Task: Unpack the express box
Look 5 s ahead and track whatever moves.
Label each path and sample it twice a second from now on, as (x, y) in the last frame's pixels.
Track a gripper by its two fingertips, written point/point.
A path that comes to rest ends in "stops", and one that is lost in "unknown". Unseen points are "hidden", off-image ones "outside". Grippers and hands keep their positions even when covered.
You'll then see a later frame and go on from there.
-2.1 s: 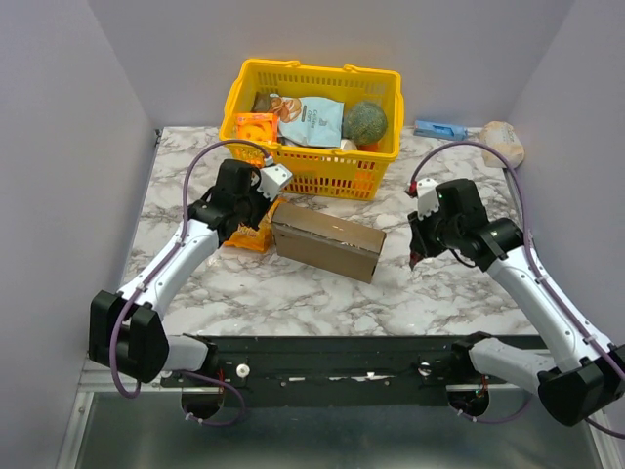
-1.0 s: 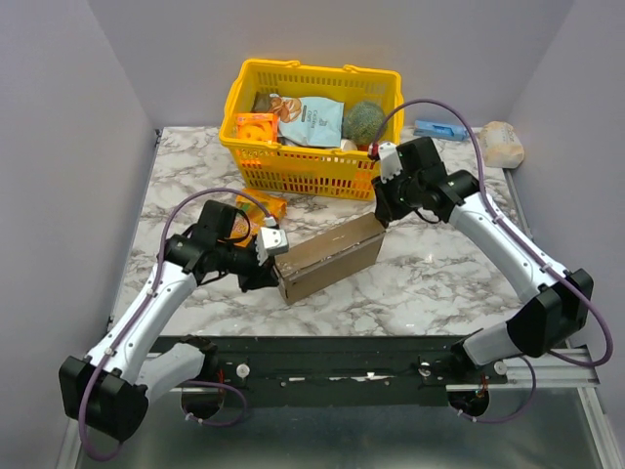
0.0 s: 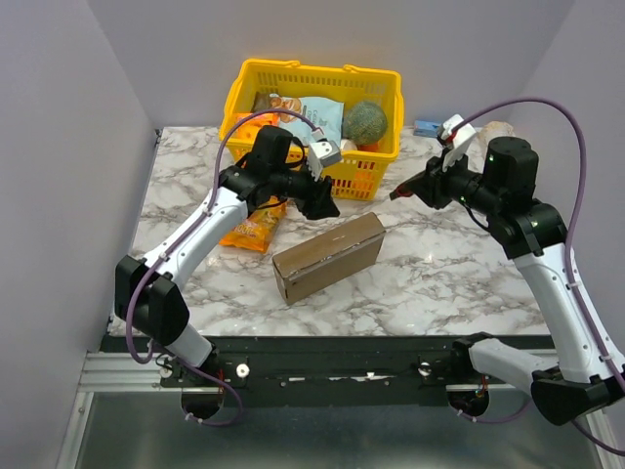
red and black utility knife: (413, 187) (401, 190) (399, 195) (397, 195) (395, 197) (395, 199) (391, 198) (371, 194) (371, 197) (373, 203) (379, 207)
robot's left gripper: (333, 200)/(340, 213) (340, 205)/(350, 214) (341, 212)/(349, 219) (341, 217)/(349, 223) (340, 217)/(348, 224) (340, 217)/(348, 224) (334, 183)/(340, 189) (345, 219)/(345, 220) (348, 229)/(348, 229) (350, 228)/(350, 228) (353, 227)/(353, 227)
robot's right gripper: (409, 181)/(414, 177) (396, 185)/(401, 181) (392, 191)/(397, 187) (389, 192)/(393, 188) (387, 194)/(392, 190) (387, 197)/(391, 193) (386, 198)/(390, 194) (362, 193)/(366, 188) (363, 195)/(368, 191) (365, 203)/(370, 198) (374, 208)/(379, 204)

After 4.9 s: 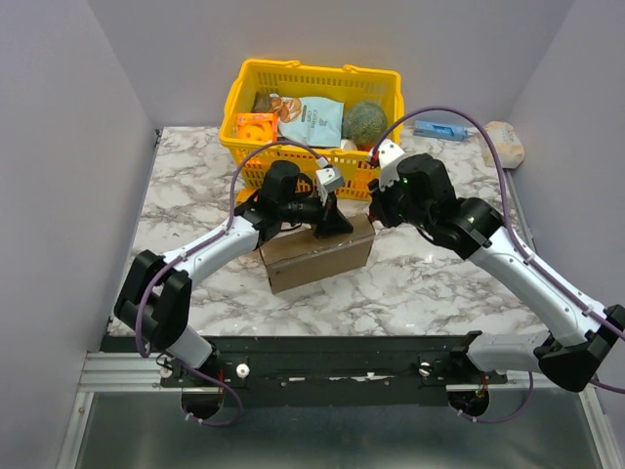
brown cardboard box: (317, 252) (319, 248) (300, 250) (298, 253) (299, 248) (301, 245) (301, 245) (301, 245) (305, 243) (323, 235) (332, 231)
red and black utility knife: (378, 206) (382, 209) (353, 193) (351, 196) (355, 199) (368, 192) (375, 179) stops
robot's left gripper: (352, 227)/(352, 227) (355, 224)/(355, 224) (348, 222)/(348, 222) (347, 231)/(347, 231) (351, 224)/(351, 224) (351, 217)/(351, 218) (294, 186)/(300, 193) (218, 229)/(226, 236) (237, 259)/(242, 272) (276, 245)/(281, 256) (265, 243)/(272, 257)
robot's right gripper: (372, 206)/(377, 203) (376, 209)/(381, 205) (345, 192)/(350, 188) (344, 196)/(348, 191) (349, 198)/(354, 194) (366, 185)/(371, 182) (375, 168)/(381, 163) (367, 173)/(372, 169) (365, 175)/(370, 170) stops

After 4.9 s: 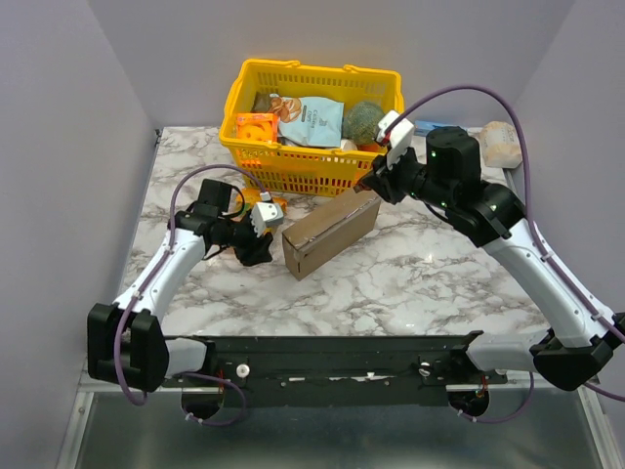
brown cardboard box: (331, 232) (335, 230) (342, 227) (351, 223) (351, 223) (359, 220) stops
red and black utility knife: (374, 179) (372, 177) (372, 179) (373, 183) (368, 198) (348, 217) (340, 221) stops
robot's left gripper: (268, 245)/(273, 259) (278, 235)/(284, 248) (304, 225)/(310, 238) (286, 218)/(292, 235) (315, 189)/(325, 199) (335, 200)/(345, 205) (337, 202)/(347, 207) stops
robot's right gripper: (364, 177)/(369, 172) (363, 175)/(367, 169) (363, 175)/(368, 170) (365, 181)/(370, 175) (360, 195)/(364, 189) (331, 214)/(335, 208) (323, 218)/(327, 212) (321, 215)/(325, 209) (321, 217)/(325, 212) (322, 220)/(326, 214) (322, 210)/(326, 205)

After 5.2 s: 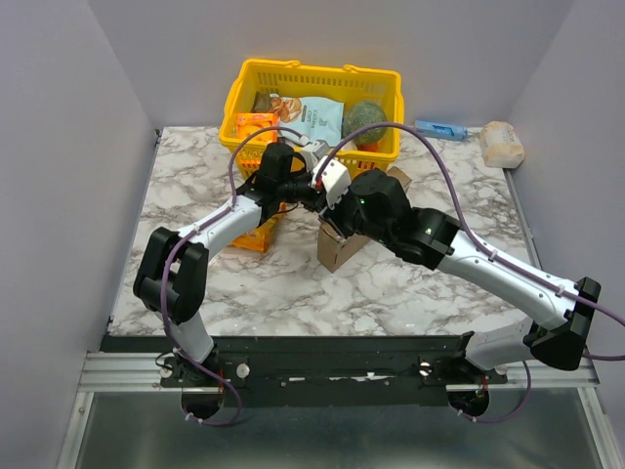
red and black utility knife: (336, 218) (337, 215) (336, 218) (336, 220) (345, 226) (352, 231) (358, 232) (380, 227) (394, 211) (374, 214) (365, 206)
robot's left gripper: (339, 203)/(349, 207) (339, 203)/(349, 207) (340, 203)/(350, 207) (340, 203)/(350, 207) (342, 203)/(351, 207) (345, 203)/(353, 208) (350, 204)/(358, 209) (350, 202)/(359, 209) (348, 187)/(353, 206) (361, 206)/(359, 230) (361, 217)/(360, 221)
robot's right gripper: (322, 211)/(326, 206) (321, 210)/(326, 205) (322, 213)/(327, 208) (323, 216)/(328, 210) (334, 224)/(339, 219) (342, 228)/(346, 223) (352, 232)/(355, 226) (382, 226)/(386, 219) (382, 212)/(385, 206) (365, 216)/(366, 209) (360, 220)/(369, 186)

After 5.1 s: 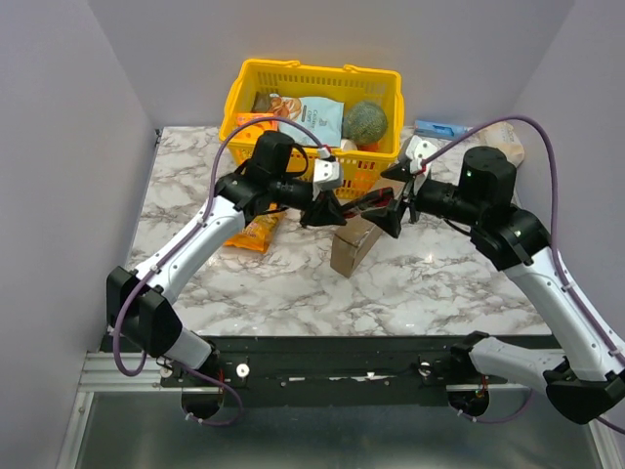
brown cardboard box: (371, 219) (371, 219) (371, 219) (371, 219) (371, 219) (371, 219) (372, 219) (372, 219) (372, 219) (366, 226) (358, 235)
red and black utility knife: (362, 204) (277, 251) (256, 287) stops
robot's left gripper: (347, 217)/(347, 221) (253, 274)/(254, 277) (235, 296)/(237, 302) (241, 236)/(254, 261) (329, 179)/(349, 207) (358, 183)/(380, 209) (358, 190)/(381, 214) (367, 191)/(390, 214) (363, 201)/(384, 222) (361, 204)/(376, 220) (353, 207)/(364, 216)
robot's right gripper: (362, 211)/(380, 174) (375, 196)/(400, 165) (374, 201)/(399, 170) (386, 196)/(415, 170) (404, 213)/(433, 201) (402, 237)/(427, 225) (401, 241)/(424, 230) (393, 243)/(415, 233) (392, 242)/(413, 232) (384, 239)/(403, 229) (378, 240)/(396, 231)

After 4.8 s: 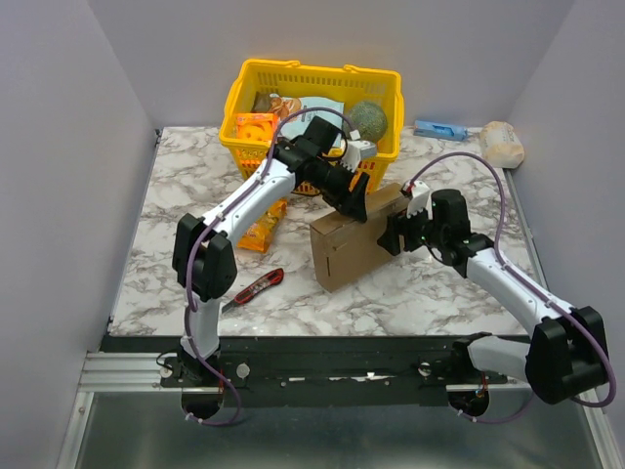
brown cardboard box: (358, 235) (358, 235) (357, 234) (357, 234) (350, 235) (351, 233) (353, 223) (358, 208) (358, 213) (350, 222) (349, 223)
robot's left gripper: (354, 209)/(367, 219) (360, 213)/(365, 216) (352, 203)/(370, 224) (351, 213)/(368, 234) (353, 213)/(365, 223) (355, 209)/(365, 215) (359, 192)/(365, 190) (361, 180)/(364, 176) (359, 182)/(358, 183) (357, 183)/(363, 196) (336, 190)/(350, 215)
robot's right gripper: (379, 240)/(398, 230) (376, 243)/(393, 233) (374, 248)/(389, 237) (374, 249)/(390, 238) (374, 250)/(390, 240) (369, 256)/(383, 245) (364, 253)/(378, 238) (366, 243)/(379, 226) (372, 256)/(383, 233) (386, 266)/(394, 239) (383, 268)/(393, 242)

